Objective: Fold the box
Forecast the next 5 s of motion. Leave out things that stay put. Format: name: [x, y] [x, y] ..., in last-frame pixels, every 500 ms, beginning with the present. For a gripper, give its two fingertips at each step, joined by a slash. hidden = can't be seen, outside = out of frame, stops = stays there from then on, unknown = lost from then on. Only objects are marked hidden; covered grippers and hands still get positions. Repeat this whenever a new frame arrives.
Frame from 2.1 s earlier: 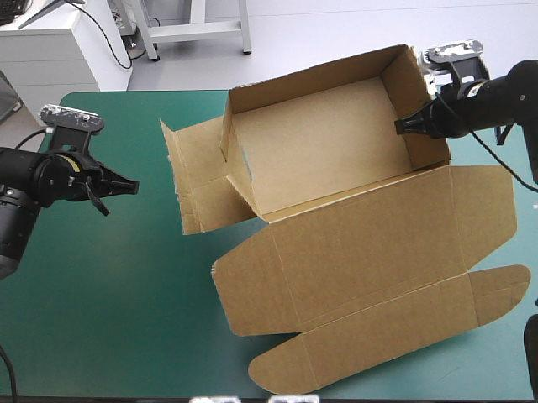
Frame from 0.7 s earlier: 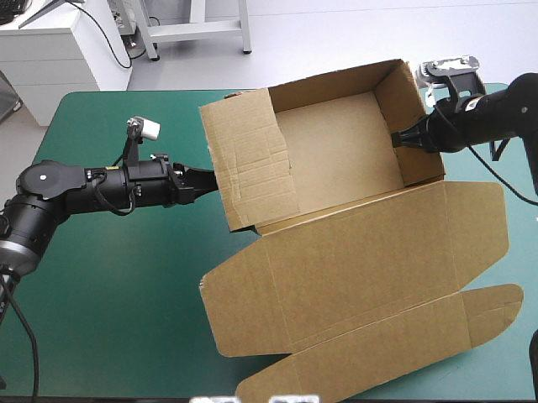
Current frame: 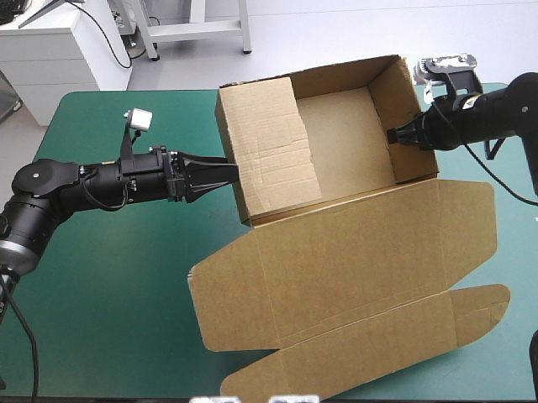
brown cardboard box: [345, 227] [336, 213] [328, 200] [334, 199] [327, 225] [321, 248] [320, 256] stops
left gripper: [239, 170]/[239, 176] [233, 159]/[244, 164] [227, 148]/[249, 151] [235, 141]/[241, 143] [239, 154]/[244, 156] [242, 167]/[247, 168] [240, 177]/[249, 181] [228, 178]/[250, 189] [215, 172]/[238, 180] [178, 230]/[199, 244] [140, 287]/[160, 308]
right gripper: [403, 139]/[409, 138] [398, 135]/[404, 134] [393, 130]/[399, 129] [397, 131]/[403, 130] [385, 148]/[391, 147] [374, 165]/[380, 164] [368, 178]/[381, 176] [358, 182]/[391, 176] [361, 163]/[393, 154] [360, 170]/[392, 162] [359, 178]/[391, 169]

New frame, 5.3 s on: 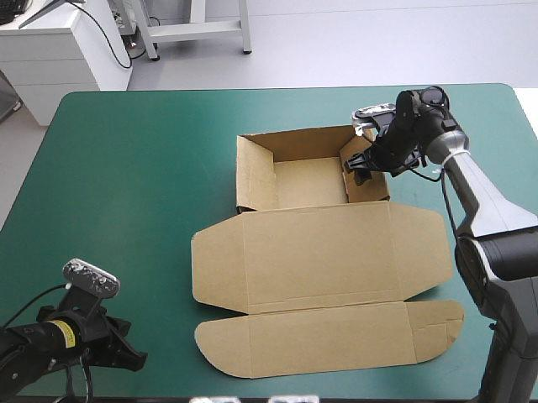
brown cardboard box: [321, 254] [342, 259] [388, 248] [449, 228] [462, 225] stops
left gripper: [115, 326]/[134, 351] [120, 326]/[137, 351] [123, 323]/[139, 348] [124, 318]/[141, 343] [117, 319]/[135, 344] [119, 310]/[137, 338] [120, 305]/[137, 335] [126, 308]/[142, 337] [132, 312]/[147, 340] [139, 325]/[152, 353] [143, 338]/[153, 367]
right gripper: [358, 183]/[391, 174] [372, 178]/[385, 174] [431, 171]/[436, 169] [518, 162]/[522, 162] [534, 163]/[536, 164] [520, 125]/[536, 130] [436, 136]/[468, 130] [428, 227]/[455, 207] [439, 332]/[455, 297] [435, 378]/[449, 340] [428, 380]/[444, 345]

